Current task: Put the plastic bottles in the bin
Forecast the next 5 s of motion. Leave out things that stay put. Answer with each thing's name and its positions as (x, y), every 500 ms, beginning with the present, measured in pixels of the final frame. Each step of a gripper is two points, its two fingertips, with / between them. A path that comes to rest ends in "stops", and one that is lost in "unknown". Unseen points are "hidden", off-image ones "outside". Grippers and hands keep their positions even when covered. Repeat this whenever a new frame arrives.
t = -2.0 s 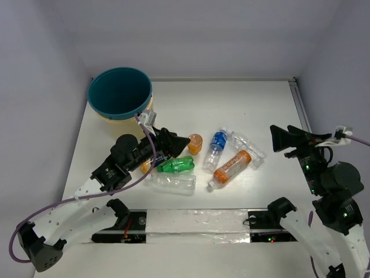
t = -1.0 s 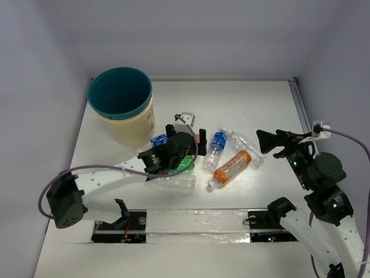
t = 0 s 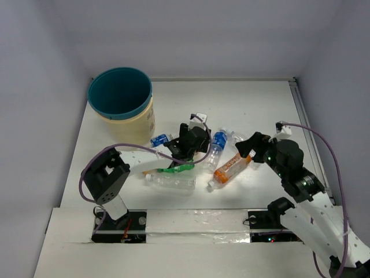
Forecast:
small orange bottle: (195, 144) (195, 130) (168, 112) hidden hidden hidden (140, 105) (133, 108) (125, 112) stops
clear bottle with orange label: (230, 170) (230, 170) (230, 170) (230, 171) (230, 172) (232, 151) (169, 82) (138, 77) (119, 111) stops
left gripper: (183, 125)/(209, 132) (186, 119)/(200, 123) (159, 110)/(174, 108) (122, 93)/(143, 86) (89, 74)/(114, 63) (87, 87)/(121, 71) (100, 100)/(107, 98) (120, 117)/(127, 118) (132, 121)/(145, 125) (182, 118)/(201, 134) (197, 132)/(216, 144)
right gripper: (236, 145)/(257, 133) (236, 158)/(252, 166) (231, 159)/(248, 169) (229, 161)/(245, 170) (228, 163)/(243, 170) (227, 142)/(243, 151) (161, 76)/(177, 85) (135, 62)/(152, 73) (132, 73)/(148, 84) (235, 95)/(245, 115) (243, 132)/(254, 138)

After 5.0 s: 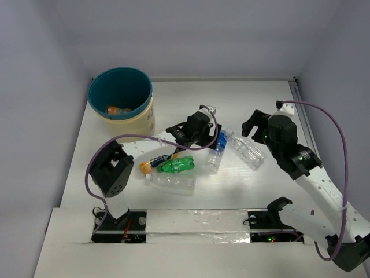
water bottle with blue label: (216, 151) (215, 149) (210, 142) (186, 97) (129, 70) (119, 75) (123, 86) (131, 101) (135, 102) (138, 100) (139, 100)
clear ribbed bottle with blue-white cap: (247, 149) (248, 150) (249, 150) (247, 150) (245, 153) (237, 139) (194, 109) (142, 72) (126, 81) (116, 103) (112, 112)
left gripper: (198, 133)/(217, 145) (207, 135)/(224, 142) (205, 132)/(219, 139) (179, 79)/(197, 91) (113, 53)/(134, 59) (103, 60)/(118, 61) (98, 75)/(114, 74) (93, 96)/(111, 92) (133, 134)/(147, 125) (172, 170)/(184, 150) (191, 189)/(205, 166)
right gripper: (243, 134)/(255, 140) (242, 137)/(253, 141) (239, 136)/(251, 138) (234, 139)/(247, 138) (231, 143)/(246, 141) (226, 131)/(242, 132) (185, 102)/(203, 109) (136, 64)/(155, 75) (161, 72)/(176, 79) (206, 93)/(217, 92) (227, 118)/(240, 114)

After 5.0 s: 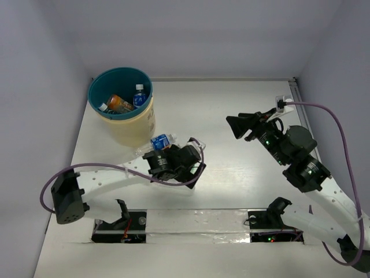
large clear bottle with white cap: (172, 181) (171, 182) (170, 185) (173, 195) (170, 182) (147, 124) (126, 72) (126, 83) (125, 95) (123, 98) (123, 98)
green soda bottle: (177, 165) hidden hidden hidden hidden hidden (177, 166) (179, 169) (181, 172) (177, 152) (139, 86)
left gripper: (191, 188)/(205, 166) (192, 193)/(208, 173) (194, 196)/(211, 178) (193, 196)/(210, 178) (181, 175)/(199, 159) (140, 111)/(158, 102) (104, 53)/(120, 51) (93, 63)/(118, 54) (83, 72)/(116, 57) (103, 87)/(128, 84) (116, 121)/(128, 120)
right gripper: (227, 118)/(240, 114) (227, 123)/(241, 119) (227, 127)/(242, 123) (226, 130)/(241, 125) (223, 134)/(234, 133) (202, 144)/(212, 153) (179, 153)/(188, 171) (177, 159)/(188, 175) (175, 165)/(188, 179) (176, 155)/(190, 167) (138, 95)/(152, 108)

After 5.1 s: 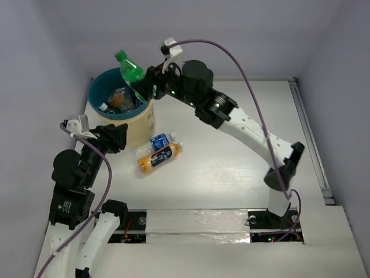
green soda bottle: (133, 76) (125, 107) (124, 111) (123, 111) (123, 111) (123, 111) hidden (123, 111) stops
orange drink bottle with navy label: (160, 157) (160, 157) (160, 157) (161, 158) (164, 160) (164, 150) (151, 113) (125, 81) (113, 67) (120, 73) (128, 80)
clear bottle with blue label: (155, 144) (155, 144) hidden hidden hidden hidden (155, 145) (155, 145) (154, 146) (158, 145) (163, 144)
left gripper: (117, 126)/(127, 125) (128, 128)/(148, 138) (150, 139)/(168, 150) (166, 151)/(182, 160) (167, 154)/(182, 163) (161, 141)/(176, 150) (141, 97)/(161, 107) (112, 68)/(131, 71) (101, 55)/(117, 56) (92, 65)/(117, 57) (83, 76)/(116, 60)
right gripper: (131, 86)/(146, 98) (128, 78)/(149, 88) (168, 100)/(185, 102) (204, 122)/(216, 117) (207, 126)/(219, 120) (197, 128)/(213, 126) (180, 131)/(198, 139) (164, 139)/(179, 145) (156, 136)/(172, 145) (163, 135)/(177, 144) (170, 135)/(182, 142)

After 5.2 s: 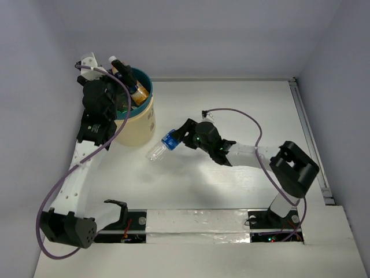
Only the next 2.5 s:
clear bottle with blue label: (165, 144) (157, 104) (134, 95) (121, 94) (124, 97) (124, 97)
left gripper: (80, 79)/(116, 61) (93, 91)/(120, 83) (94, 98)/(118, 93) (92, 102)/(116, 98) (94, 105)/(119, 102) (100, 111)/(124, 110)
right gripper: (172, 134)/(184, 142) (164, 94)/(175, 108) (135, 91)/(145, 104) (117, 91)/(127, 105) (152, 93)/(159, 103) (216, 105)/(220, 104)

